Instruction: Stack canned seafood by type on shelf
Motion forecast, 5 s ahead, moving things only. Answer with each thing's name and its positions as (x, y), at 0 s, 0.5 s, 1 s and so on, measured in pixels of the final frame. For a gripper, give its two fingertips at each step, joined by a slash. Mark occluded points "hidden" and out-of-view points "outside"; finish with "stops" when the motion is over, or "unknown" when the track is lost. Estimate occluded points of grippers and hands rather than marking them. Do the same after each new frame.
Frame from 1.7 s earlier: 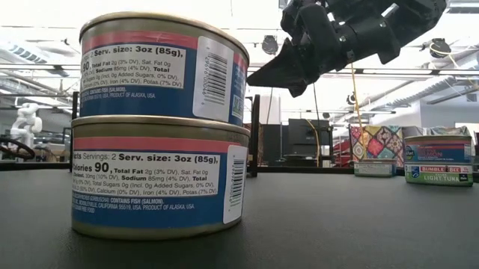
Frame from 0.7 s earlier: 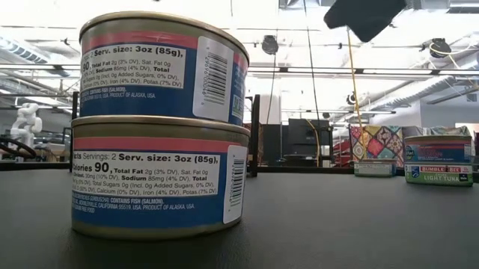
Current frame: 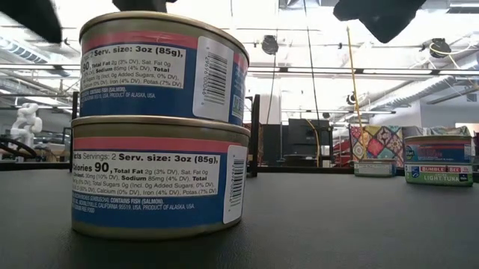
blue and pink salmon can: (164, 72) (165, 72) (180, 81) (204, 70) (216, 84) (218, 107) hidden hidden hidden hidden hidden
blue and pink salmon can: (160, 177) (160, 177) (176, 175) (180, 175) stops
left gripper: (60, 43)/(153, 36) (79, 71)/(120, 50) (111, 62)/(127, 50) (160, 45)/(170, 38) (197, 65)/(203, 61) (213, 95)/(217, 93) (214, 119)/(218, 117) (210, 138)/(214, 137) (208, 146)/(212, 144) (213, 135)/(218, 133) (217, 101)/(220, 98)
right gripper: (334, 15)/(334, 10) (333, 14)/(333, 9) (333, 14)/(333, 9) (333, 14)/(333, 9) (313, 27)/(312, 21) (273, 73)/(272, 68) (249, 104)/(248, 100) (248, 108)/(247, 104) (250, 108)/(248, 104) (252, 108)/(251, 105) (291, 107)/(288, 103)

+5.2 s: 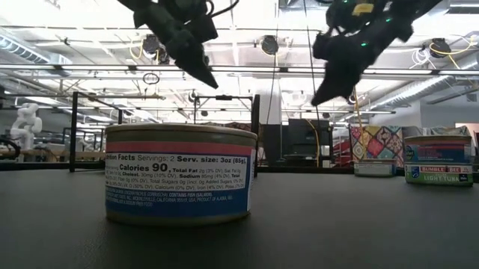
blue and pink salmon can: (438, 150) (438, 150) (438, 150) (438, 150) (438, 150) (438, 150) (414, 149) (390, 149) (371, 148) stops
green Bumble Bee tuna can: (439, 175) (439, 175) (439, 175) (439, 175) (439, 175) (439, 175) (415, 174) (391, 174) (372, 173) stops
left gripper: (215, 89)/(218, 87) (246, 66)/(249, 63) (263, 63)/(264, 59) (262, 66)/(264, 63) (262, 68)/(263, 65) (261, 70)/(263, 66) (273, 74)/(276, 69) (285, 78)/(288, 71) (311, 91)/(314, 80) (357, 138)/(360, 125) (366, 147)/(367, 134)
right gripper: (314, 106)/(311, 102) (396, 120)/(392, 117) (430, 107)/(425, 105) (447, 130)/(435, 130) (445, 140)/(435, 140) (443, 151)/(435, 149) (424, 152)/(416, 150) (406, 153)/(397, 151) (391, 153)/(382, 152) stops

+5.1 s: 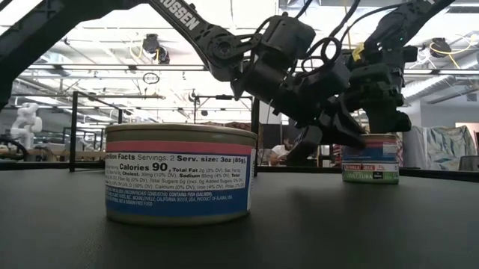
blue and pink salmon can: (368, 148) (371, 147) (367, 145) (358, 138) (344, 120) (309, 93) (253, 83) hidden hidden hidden hidden
left gripper: (365, 147)/(367, 134) (366, 143)/(368, 135) (363, 142)/(365, 136) (356, 135)/(358, 131) (341, 113)/(344, 109) (304, 82)/(308, 77) (242, 79)/(246, 76) (214, 117)/(219, 114) (211, 135)/(215, 132) (210, 148)/(217, 144) (211, 128)/(219, 124)
right gripper: (389, 153)/(380, 152) (387, 146)/(379, 145) (388, 140)/(383, 138) (393, 134)/(389, 133) (389, 123)/(385, 121) (374, 103)/(371, 101) (357, 92)/(354, 89) (354, 90)/(351, 88) (351, 89)/(348, 87) (349, 92)/(346, 90) (348, 94)/(345, 92)

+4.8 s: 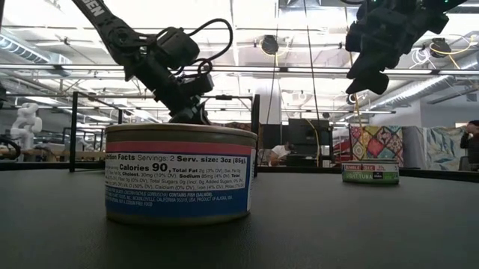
left gripper: (209, 148)/(219, 143) (214, 99)/(220, 94) (221, 62)/(224, 57) (230, 72)/(234, 67) (240, 81)/(244, 77) (240, 92)/(244, 87) (225, 72)/(228, 68) (221, 70)/(224, 66) stops
right gripper: (348, 94)/(345, 92) (349, 94)/(346, 92) (351, 98)/(347, 96) (357, 118)/(349, 117) (364, 137)/(352, 138) (368, 152)/(355, 154) (370, 155)/(356, 156) (372, 163)/(359, 163) (355, 164)/(344, 163) (337, 158)/(328, 156) (319, 152)/(313, 150)

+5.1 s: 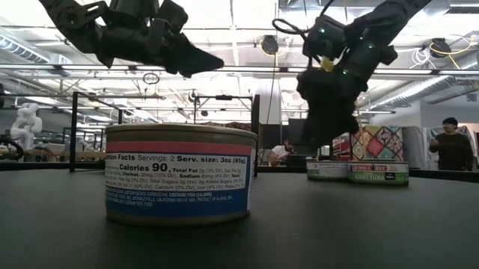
green and white tuna can: (329, 170) (329, 170) (329, 170) (326, 170) (308, 171) (301, 171) (298, 166) (285, 138) (251, 106) (215, 114) (179, 122)
left gripper: (222, 66)/(224, 63) (254, 79)/(256, 74) (297, 113)/(299, 109) (295, 152)/(301, 144) (288, 170)/(294, 152) (282, 174)/(288, 158) (280, 166)/(284, 156) (269, 137)/(273, 132) (236, 102)/(241, 98) (206, 109)/(210, 106) (175, 117)/(179, 114)
right gripper: (315, 151)/(310, 149) (346, 163)/(336, 162) (358, 172)/(348, 170) (343, 170)/(338, 167) (326, 165)/(322, 162) (320, 165)/(316, 163) (321, 165)/(318, 162) (328, 155)/(325, 152) (336, 148)/(333, 145) stops

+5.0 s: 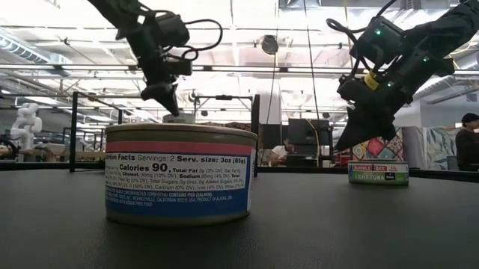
green Bumble Bee tuna can: (379, 173) (379, 173) (379, 173) (379, 173) (379, 173) (379, 173) (367, 173) (341, 173) (335, 172) (331, 173) (331, 173)
left gripper: (175, 117)/(179, 114) (175, 130)/(179, 128) (172, 131)/(177, 129) (175, 126)/(180, 123) (201, 107)/(205, 103) (254, 77)/(257, 72) (312, 124)/(317, 114) (317, 160)/(323, 139) (292, 142)/(302, 127) (237, 94)/(251, 92) (68, 63)/(120, 54)
right gripper: (338, 150)/(335, 147) (338, 150)/(335, 147) (338, 150)/(335, 147) (339, 150)/(336, 147) (357, 157)/(353, 154) (400, 172)/(396, 169) (389, 172)/(385, 169) (370, 173)/(365, 170) (370, 174)/(366, 170) (373, 173)/(369, 170) (375, 170)/(371, 167)

